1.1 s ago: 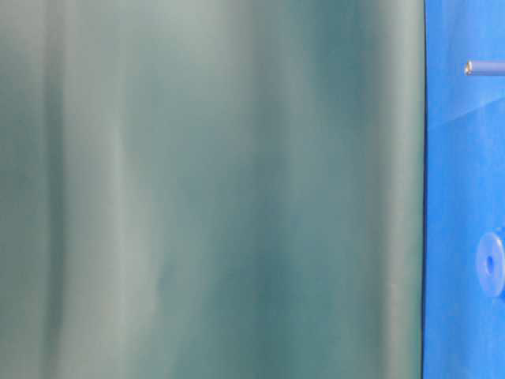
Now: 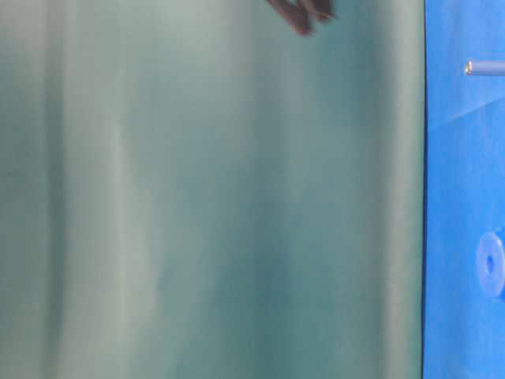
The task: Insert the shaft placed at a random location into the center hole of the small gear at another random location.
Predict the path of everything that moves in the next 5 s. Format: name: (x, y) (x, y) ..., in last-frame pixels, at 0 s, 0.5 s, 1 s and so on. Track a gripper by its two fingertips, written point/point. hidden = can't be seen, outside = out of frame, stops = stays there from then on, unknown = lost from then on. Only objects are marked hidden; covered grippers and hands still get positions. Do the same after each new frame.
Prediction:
metal shaft: (496, 68) (496, 68) (496, 68) (495, 68) (463, 68) (411, 64) (412, 133) (413, 228) (419, 262) (425, 268) (431, 274)
black robot gripper: (328, 17)/(307, 32) (376, 37)/(362, 44) (424, 56)/(416, 56) (471, 75)/(470, 68) (435, 77)/(433, 69) (384, 73)/(382, 65) (384, 143)/(383, 135) (385, 237)/(384, 229) (391, 272)/(389, 264) (395, 278)/(394, 270) (400, 283)/(399, 276)

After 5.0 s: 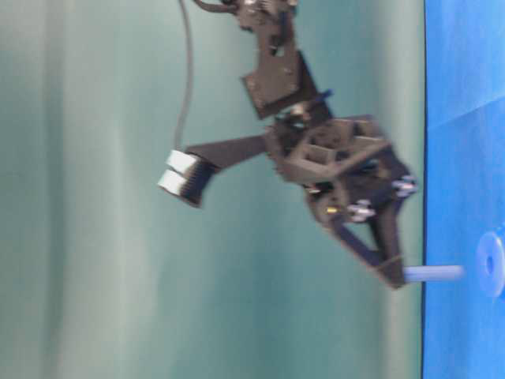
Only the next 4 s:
metal shaft: (431, 274) (447, 272) (456, 269) (436, 265) (439, 263) (477, 263) hidden hidden (503, 263)
black robot gripper: (400, 283)/(398, 276) (418, 282)/(416, 274) (428, 280)/(426, 272) (407, 275)/(406, 267) (411, 273)/(410, 265) (451, 273)/(450, 265) (481, 275)/(479, 267) (487, 274)/(477, 265) (454, 273)/(441, 262)

